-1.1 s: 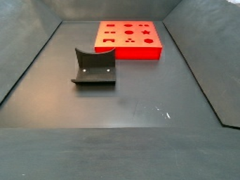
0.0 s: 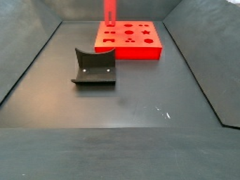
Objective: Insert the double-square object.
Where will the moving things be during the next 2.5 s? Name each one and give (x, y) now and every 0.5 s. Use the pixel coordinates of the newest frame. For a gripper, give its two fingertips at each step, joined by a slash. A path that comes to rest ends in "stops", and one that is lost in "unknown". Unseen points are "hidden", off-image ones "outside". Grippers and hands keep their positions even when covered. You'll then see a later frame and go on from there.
red double-square peg: (110, 10) (110, 16) (109, 18) (107, 18) (108, 20) (108, 32)
robot gripper: outside (103, 8)/(117, 8) (102, 8)/(116, 8) (99, 8)/(114, 8) (101, 10)/(114, 10) (101, 22)/(114, 22)

